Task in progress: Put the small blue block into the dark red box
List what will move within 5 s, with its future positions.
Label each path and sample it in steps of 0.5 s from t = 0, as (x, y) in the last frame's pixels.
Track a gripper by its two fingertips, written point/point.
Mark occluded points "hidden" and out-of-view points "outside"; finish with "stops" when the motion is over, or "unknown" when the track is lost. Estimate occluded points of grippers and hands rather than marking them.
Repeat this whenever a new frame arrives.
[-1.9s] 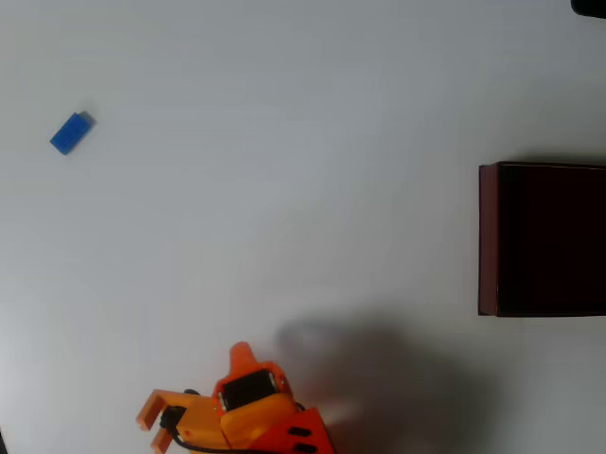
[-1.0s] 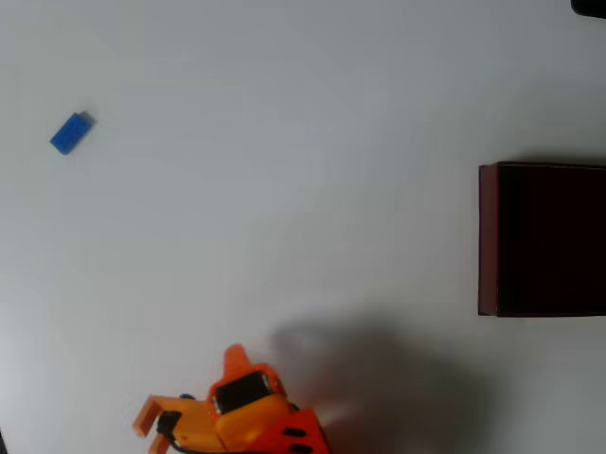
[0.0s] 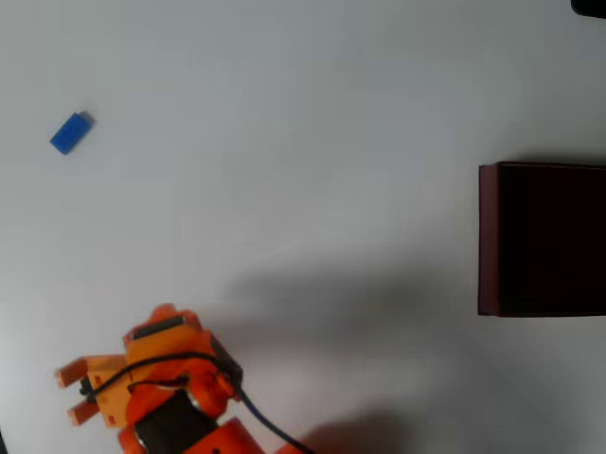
gripper: (182, 342)/(172, 314) (146, 291)/(134, 260) (92, 245)/(76, 216) (75, 215)/(58, 187) (47, 190)/(30, 163) (41, 178)/(24, 152) (36, 159)/(19, 133) (56, 161)/(40, 135) (58, 149)/(42, 123) (64, 151)/(48, 125) (64, 150)/(47, 125)

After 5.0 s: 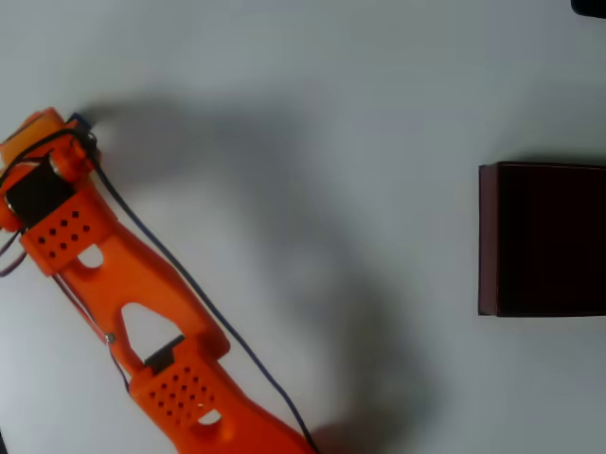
gripper: (64, 150)/(47, 125) (77, 165)/(62, 140) (96, 179)/(81, 154) (92, 159)/(78, 134) (84, 159)/(69, 133) (60, 151)/(44, 126) (60, 145)/(43, 120) (61, 150)/(44, 126) (65, 154)/(51, 132) (68, 144)/(57, 127) (67, 144)/(61, 133)

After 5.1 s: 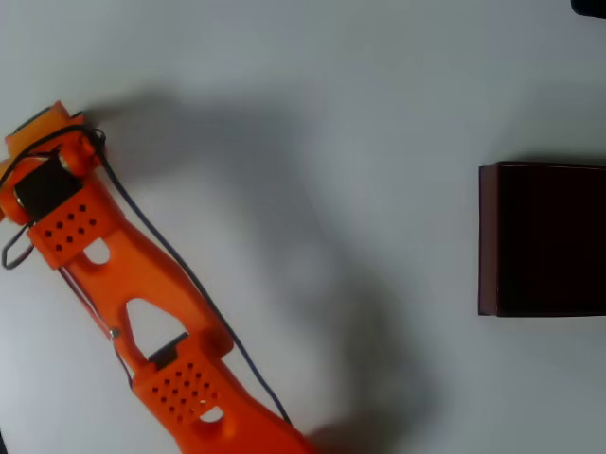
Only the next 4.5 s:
gripper: (69, 142)/(63, 132) (71, 145)/(66, 136) (108, 160)/(104, 150) (246, 124)/(245, 111) (495, 168)/(502, 156) (589, 233)/(598, 225) (557, 253)/(572, 240) (522, 244)/(533, 230) (341, 292)/(343, 283) (228, 342)/(224, 334)

